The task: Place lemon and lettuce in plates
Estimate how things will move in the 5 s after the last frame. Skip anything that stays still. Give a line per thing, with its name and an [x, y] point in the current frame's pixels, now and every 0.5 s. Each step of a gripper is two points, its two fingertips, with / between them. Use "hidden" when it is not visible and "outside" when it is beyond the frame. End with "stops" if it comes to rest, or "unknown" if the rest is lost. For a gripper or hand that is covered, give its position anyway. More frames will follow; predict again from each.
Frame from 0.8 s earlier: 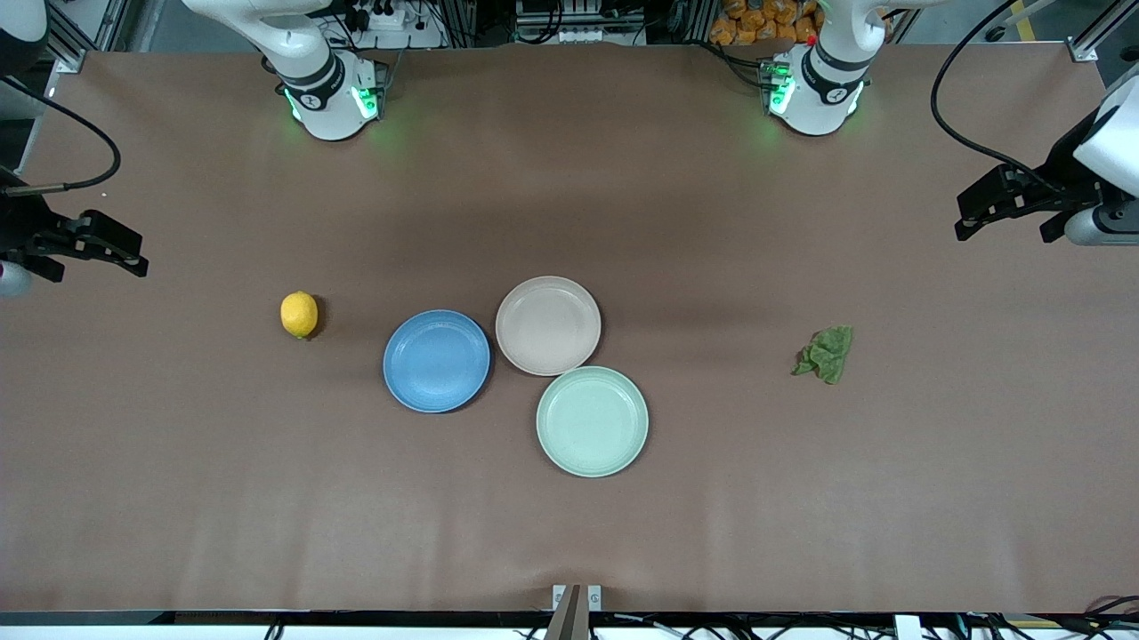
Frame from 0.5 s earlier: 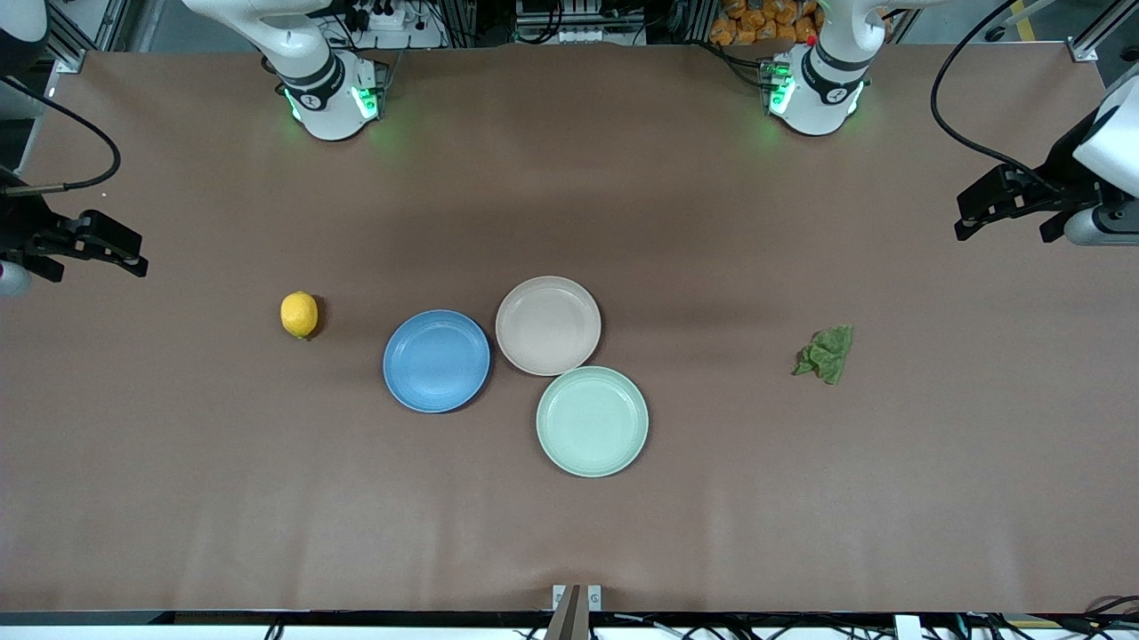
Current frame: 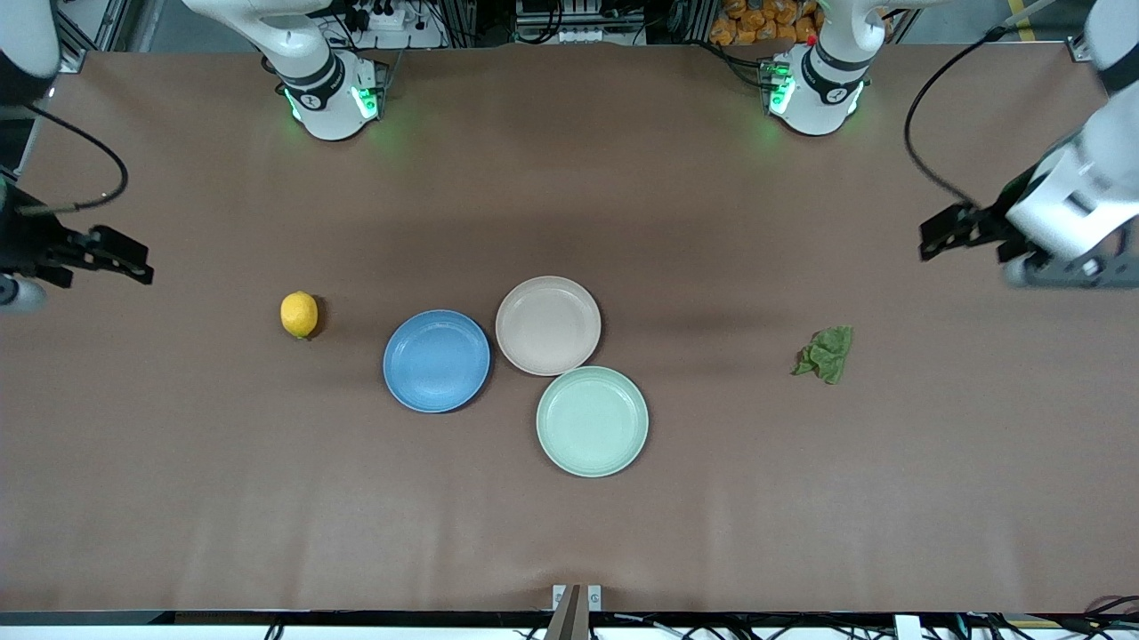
yellow lemon: [299, 315] [299, 315] [299, 315] [299, 315] [299, 315] [302, 316] [315, 324] [333, 339] [398, 357] [426, 369] [433, 372]
green lettuce leaf: [826, 354] [826, 354] [826, 354] [826, 354] [826, 354] [826, 354] [829, 354] [835, 354] [796, 346] [724, 328] hidden
robot's left gripper: [926, 255]/[997, 256] [864, 296]/[927, 300] [840, 324]/[898, 328] [817, 348]/[869, 352] [809, 353]/[858, 356] [804, 355]/[850, 358] [809, 359]/[840, 361] [830, 368]/[833, 368] [792, 358]/[795, 358] [701, 334]/[704, 334] [646, 317]/[649, 317]
robot's right gripper: [74, 281]/[148, 277] [155, 310]/[215, 307] [239, 312]/[288, 309] [266, 316]/[312, 313] [276, 313]/[321, 309] [283, 314]/[325, 309] [288, 313]/[317, 309] [297, 333]/[329, 328] [392, 355]/[423, 351] [418, 367]/[447, 365] [406, 370]/[450, 367]

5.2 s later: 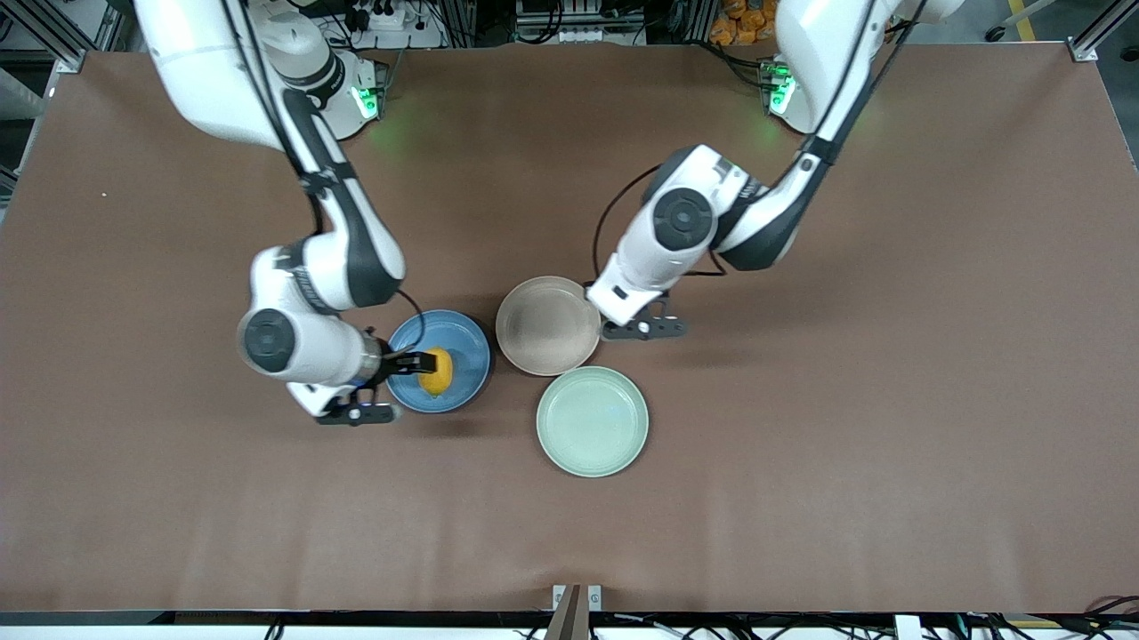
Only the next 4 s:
robot's left gripper: [612, 305]/[615, 305] [557, 305]/[560, 305] [540, 310]/[544, 310] [533, 330]/[574, 330] [641, 332]/[701, 334] [825, 325]/[891, 324] [915, 297]/[988, 295] [929, 271]/[1002, 267] [933, 259]/[1007, 256]
robot's right gripper: [384, 370]/[432, 367] [275, 361]/[328, 357] [128, 300]/[194, 297] [88, 238]/[164, 231] stops

